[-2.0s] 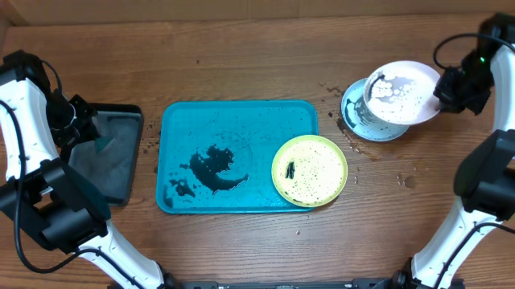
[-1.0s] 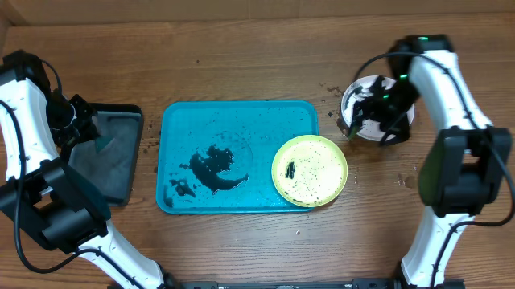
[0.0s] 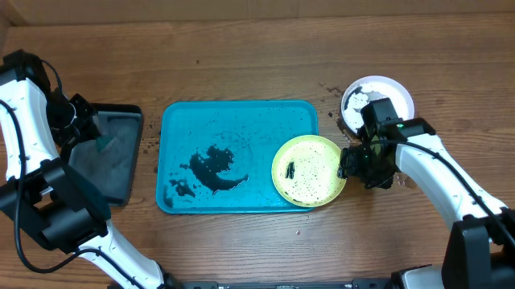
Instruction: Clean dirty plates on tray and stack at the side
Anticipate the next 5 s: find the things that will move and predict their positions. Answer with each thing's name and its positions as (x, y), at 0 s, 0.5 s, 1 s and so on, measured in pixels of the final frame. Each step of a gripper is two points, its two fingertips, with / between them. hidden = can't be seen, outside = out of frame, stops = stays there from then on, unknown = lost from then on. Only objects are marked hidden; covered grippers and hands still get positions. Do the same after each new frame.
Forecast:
yellow plate: (309, 170) (311, 171) (302, 166) (279, 157) (261, 157) (258, 157) (259, 160) (259, 161) (254, 159) (257, 161) (259, 162)
green sponge: (101, 136) (102, 136) (112, 131) (155, 125) (225, 131) (257, 144) (256, 163) (249, 161) (247, 152) (262, 164) (237, 167)
robot's left gripper: (99, 136)/(99, 136) (99, 136)/(99, 136) (104, 133)/(104, 133) (152, 116)/(152, 116) (224, 126)/(225, 126) (259, 139)/(259, 139) (257, 159)/(257, 159) (235, 158)/(235, 158) (250, 150)/(251, 150) (263, 158)/(263, 158) (229, 161)/(230, 161)
robot's right gripper: (339, 175)/(365, 181) (341, 174)/(355, 178) (345, 177)/(345, 177) (300, 164)/(300, 164) (296, 164)/(296, 164) (293, 164)/(293, 164) (294, 167)/(294, 167) (294, 168)/(295, 168) (289, 166)/(289, 166) (292, 169)/(292, 169) (295, 169)/(295, 169)

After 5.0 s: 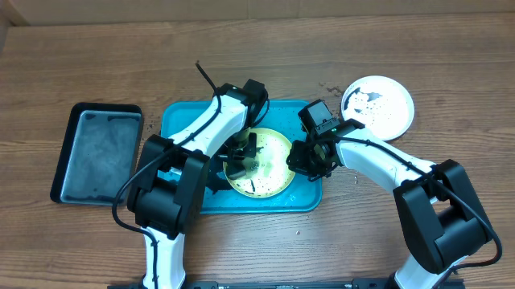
yellow plate: (259, 162) (250, 151) (246, 135) (240, 122) (237, 124) (253, 114) (276, 103) (298, 92) (345, 84) (363, 94) (381, 104)
green sponge: (237, 167) (202, 133) (139, 134) (105, 152) (109, 157) stops
robot's left gripper: (229, 161)/(230, 161) (204, 124)/(204, 124) (113, 128)/(113, 127) (97, 146)/(97, 146) (94, 159)/(108, 146) (87, 166)/(115, 139) stops
robot's right gripper: (295, 169)/(295, 169) (291, 162)/(291, 162) (288, 126)/(288, 126) (275, 111)/(275, 111) (266, 111)/(266, 111) (261, 110)/(261, 110) (278, 99)/(278, 99) (313, 93)/(313, 93) (428, 91)/(428, 91) (419, 105)/(419, 105) (409, 108)/(418, 115)

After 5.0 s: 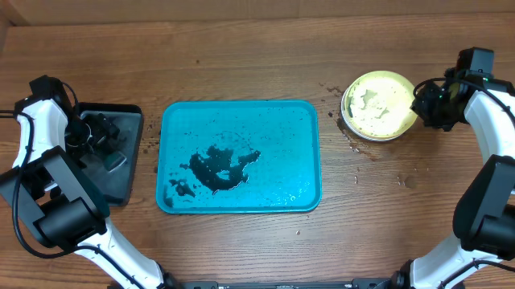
robot's right gripper: (409, 108)/(418, 115) (390, 120)/(411, 132) (387, 145)/(426, 163) (386, 147)/(424, 165) (382, 125)/(420, 138) (359, 156)/(399, 145) (350, 175)/(388, 159) (354, 173)/(394, 155) (367, 166)/(409, 159) (371, 164)/(413, 160) (371, 164)/(414, 160)

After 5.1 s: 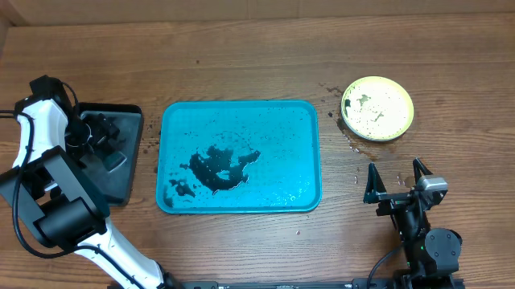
robot's left gripper: (87, 166)/(114, 140) (82, 163)/(110, 135) (77, 143)/(112, 116) (131, 158)/(171, 149) (146, 163)/(186, 161) (147, 162)/(189, 164) (151, 171)/(192, 171) stops

